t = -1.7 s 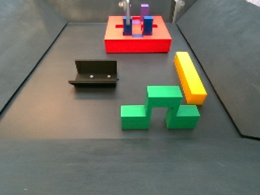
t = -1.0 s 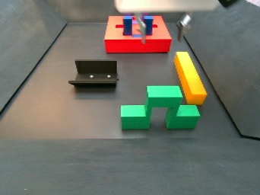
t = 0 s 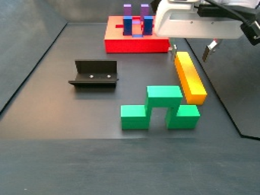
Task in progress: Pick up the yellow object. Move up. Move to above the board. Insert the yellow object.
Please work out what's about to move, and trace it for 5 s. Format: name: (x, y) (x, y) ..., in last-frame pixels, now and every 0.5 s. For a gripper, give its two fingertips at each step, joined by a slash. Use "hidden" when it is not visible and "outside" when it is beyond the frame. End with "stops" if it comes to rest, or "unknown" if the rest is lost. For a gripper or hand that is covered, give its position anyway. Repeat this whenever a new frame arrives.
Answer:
yellow bar block: (190, 77) (190, 77) (189, 77) (189, 77) (189, 77) (188, 77) (186, 77) (187, 77) (189, 78) (193, 62) (212, 28)
gripper: (172, 60)/(202, 61) (172, 66)/(200, 66) (166, 69)/(194, 69) (167, 72)/(195, 71) (168, 73)/(195, 72) (168, 74)/(196, 73) (176, 73)/(188, 73) (176, 74)/(189, 74) (176, 74)/(189, 73) (181, 62)/(194, 61) (193, 19)/(209, 19)

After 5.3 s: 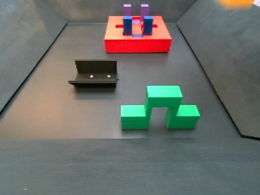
yellow bar block: (233, 1) hidden hidden hidden hidden hidden hidden (136, 6) (137, 7) (137, 10) (138, 16)
gripper: outside outside outside outside outside outside outside outside (131, 5)/(141, 5) (131, 6)/(141, 6) (131, 13)/(141, 13)

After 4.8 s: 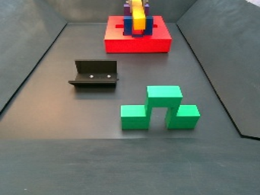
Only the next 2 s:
yellow bar block: (138, 13) (137, 20) (138, 23) stops
gripper: (131, 11)/(141, 10) (131, 17)/(141, 17) (131, 21)/(140, 20) stops

